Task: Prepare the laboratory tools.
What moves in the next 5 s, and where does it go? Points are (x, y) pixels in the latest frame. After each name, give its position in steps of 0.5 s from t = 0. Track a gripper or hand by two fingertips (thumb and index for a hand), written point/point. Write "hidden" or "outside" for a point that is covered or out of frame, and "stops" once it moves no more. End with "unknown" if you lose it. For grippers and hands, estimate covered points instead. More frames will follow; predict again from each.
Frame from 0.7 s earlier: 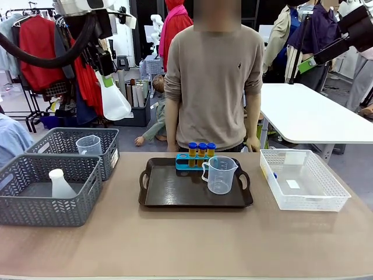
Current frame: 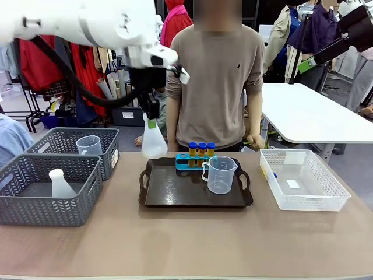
translucent white conical flask: (154, 138) (157, 145) (165, 154) (176, 166) (178, 171) (177, 175) stops
blue-capped test tube with yellow liquid: (269, 173) (269, 173) (269, 173) (269, 172) (273, 164) (278, 155) (269, 135) (229, 96) (204, 55) (199, 16) hidden
human hand on the left: (177, 153)/(173, 159) (174, 151)/(170, 157) (171, 151)/(167, 157) (170, 152)/(165, 158) stops
human hand on the right: (248, 142)/(252, 147) (266, 150)/(273, 151) (272, 163)/(280, 167) (272, 168)/(278, 175) (273, 163)/(280, 168) (275, 154)/(283, 156) (264, 129)/(270, 128) (232, 89)/(230, 84) (207, 48)/(203, 38) (204, 6)/(201, 0) outside
robot's left gripper: (153, 128)/(149, 122) (158, 137)/(155, 131) (164, 141)/(161, 135) (179, 157)/(177, 151) (180, 165)/(178, 160) (179, 168)/(177, 163) (179, 169)/(177, 163) (181, 165)/(176, 154) (181, 159)/(175, 148) stops

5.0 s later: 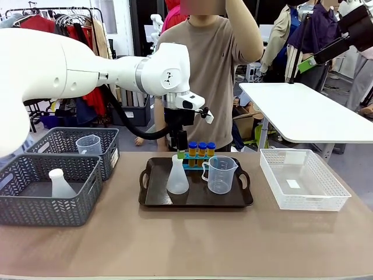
blue-capped test tube with yellow liquid: hidden hidden hidden hidden (188, 78) (184, 118) (183, 142) (184, 153) stops
human hand on the left: (168, 153)/(164, 159) (167, 153)/(163, 159) (167, 153)/(163, 159) (167, 153)/(163, 160) (168, 153)/(164, 160) (169, 153)/(165, 160) (170, 153)/(166, 159) (172, 152)/(168, 159) (175, 152)/(171, 158) stops
human hand on the right: outside outside outside outside (192, 70)/(189, 60) (187, 111)/(181, 104) (186, 133)/(179, 131) (187, 143)/(180, 144) (225, 134)/(230, 139) (243, 141)/(249, 146) (244, 149)/(249, 153)
robot's left gripper: (181, 160)/(176, 148) (175, 137)/(168, 127) (159, 105)/(152, 96) (142, 81)/(139, 72) (138, 75)/(135, 67) (139, 75)/(136, 67) (131, 64)/(129, 59) (121, 59)/(117, 53) stops

